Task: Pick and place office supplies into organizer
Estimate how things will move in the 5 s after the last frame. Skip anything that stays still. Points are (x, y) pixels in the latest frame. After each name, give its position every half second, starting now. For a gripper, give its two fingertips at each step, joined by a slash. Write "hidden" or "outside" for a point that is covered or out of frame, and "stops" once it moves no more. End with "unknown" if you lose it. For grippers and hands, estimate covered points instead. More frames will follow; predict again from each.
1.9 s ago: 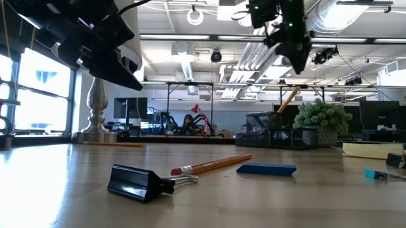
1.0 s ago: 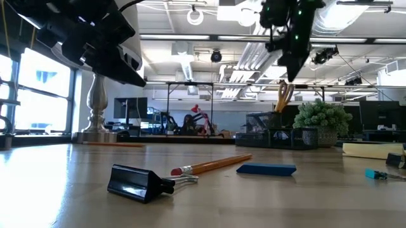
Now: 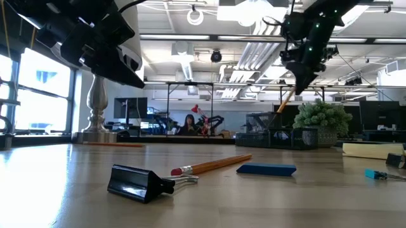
yellow-handled scissors: (281, 109) (259, 117) (255, 118) stops
black binder clip: (396, 161) (396, 161) (396, 161) (396, 161) (396, 161) (396, 161) (396, 161) (396, 161) (396, 161) (396, 161) (375, 147)
robot's left gripper: (145, 86)/(145, 86) (144, 87)/(144, 87) (144, 87)/(144, 87) (142, 90)/(142, 90) (149, 74)/(149, 74) (140, 90)/(140, 90) (130, 82)/(130, 82) (112, 108)/(113, 104) (123, 99)/(127, 90) (126, 95)/(130, 86) (125, 95)/(129, 86)
robot's right gripper: (297, 95)/(297, 95) (288, 87)/(288, 87) (280, 84)/(280, 84) (253, 74)/(253, 74) (261, 75)/(261, 75) (288, 98)/(288, 98) (322, 115)/(321, 115) outside/(392, 139) outside/(384, 147) outside/(381, 162) outside/(388, 164)

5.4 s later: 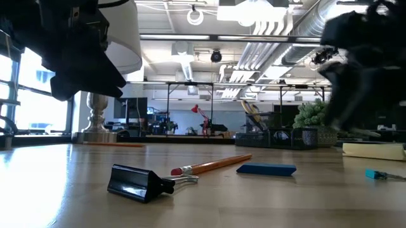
black binder clip: (347, 129) (284, 107) (246, 95) (246, 101) (246, 104) (249, 108) (252, 116) hidden hidden hidden hidden
robot's left gripper: (126, 95)/(129, 87) (126, 94)/(129, 87) (131, 87)/(134, 81) (136, 80)/(138, 74) (136, 80)/(138, 74) (136, 81)/(138, 74) (136, 81)/(138, 75) (130, 86)/(131, 80) (95, 69)/(96, 67) outside outside
robot's right gripper: (338, 126)/(325, 122) (247, 91)/(248, 86) (245, 94)/(247, 89) (241, 98)/(244, 94) (242, 103)/(244, 98) (241, 103)/(244, 98) (247, 111)/(250, 104) (247, 93)/(249, 89) (286, 94)/(279, 93) (311, 118)/(302, 113) (315, 127)/(304, 120)

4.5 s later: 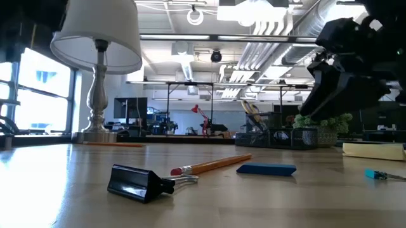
black binder clip: hidden hidden hidden hidden (97, 117) (200, 80) (241, 86) (249, 93) (254, 98) hidden hidden
robot's left gripper: outside outside outside outside (72, 139)/(78, 137) (219, 69)/(225, 67) (236, 85)/(242, 82) (251, 96)/(257, 94) (246, 95)/(253, 93) (241, 96)/(253, 93) (242, 89)/(252, 85)
robot's right gripper: (311, 118)/(302, 113) (315, 127)/(304, 120) (312, 125)/(303, 118) (316, 131)/(307, 124) (312, 127)/(304, 121) (305, 95)/(299, 93) (302, 96)/(299, 92) (311, 106)/(308, 103) (320, 100)/(315, 97) (314, 91)/(310, 88) (324, 107)/(319, 103)

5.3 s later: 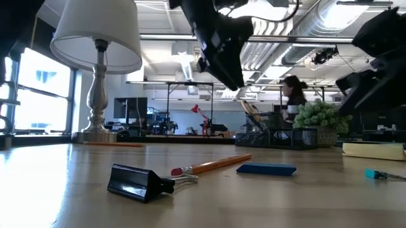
small teal binder clip: (379, 175) (379, 175) (378, 174) (380, 174) (387, 174) (388, 174) (389, 174) (395, 174) (401, 175) (405, 175) (405, 175)
robot's left gripper: (235, 88)/(240, 86) (220, 83)/(221, 83) (196, 75)/(196, 74) (206, 68)/(206, 67) (213, 55)/(214, 54) stops
robot's right gripper: (356, 110)/(340, 112) (381, 104)/(358, 105) outside/(373, 133) (389, 169)/(363, 163) (397, 177)/(371, 169) (399, 175)/(378, 170) (392, 171)/(372, 165) (393, 171)/(379, 168) outside/(383, 167) outside/(403, 155) outside/(391, 173)

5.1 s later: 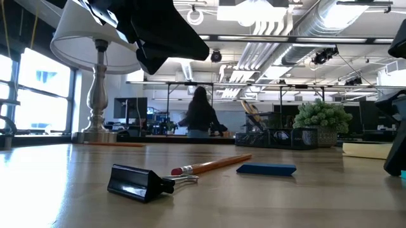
small teal binder clip: (405, 175) (403, 175) (334, 141) (264, 106) (252, 103) (257, 113) hidden hidden hidden hidden hidden
orange pencil with red eraser: (212, 165) (212, 165) (212, 165) (212, 165) (212, 165) (212, 165) (212, 165) (212, 165) (212, 165) (212, 165) (203, 164)
robot's left gripper: (213, 58)/(213, 57) (213, 58)/(213, 57) (217, 51)/(217, 50) (208, 15)/(208, 13) outside outside (200, 22)/(200, 20) (196, 45)/(195, 39) (165, 89)/(175, 55) (157, 100)/(183, 65) (149, 138)/(181, 128)
robot's right gripper: outside/(396, 174) outside (275, 97)/(275, 95) (245, 95)/(246, 94) (252, 103)/(254, 102) (254, 110)/(257, 107) (258, 119)/(258, 118) (282, 106)/(273, 107) (314, 83)/(285, 88) (331, 131)/(297, 120) (316, 138)/(291, 128)

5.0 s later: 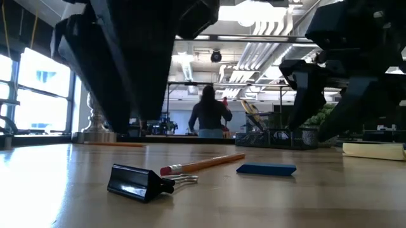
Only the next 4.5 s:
black binder clip: (145, 183) (145, 183) (145, 183) (145, 183) (143, 182) (137, 180) (108, 179) (119, 125) (181, 106) (255, 73)
robot's left gripper: (149, 138)/(181, 128) (154, 146)/(190, 140) (210, 144)/(261, 124) (160, 151)/(224, 136) (139, 185)/(208, 186) (128, 192)/(179, 198) (107, 196)/(127, 204) (121, 132)/(133, 134) (184, 109)/(193, 112) (254, 83)/(268, 77)
robot's right gripper: (316, 138)/(291, 128) (320, 139)/(295, 131) (323, 144)/(303, 137) (325, 146)/(305, 139) (324, 146)/(305, 139) (325, 146)/(305, 139) (325, 146)/(305, 139) (324, 146)/(305, 139) (285, 112)/(270, 104) (282, 87)/(266, 77)

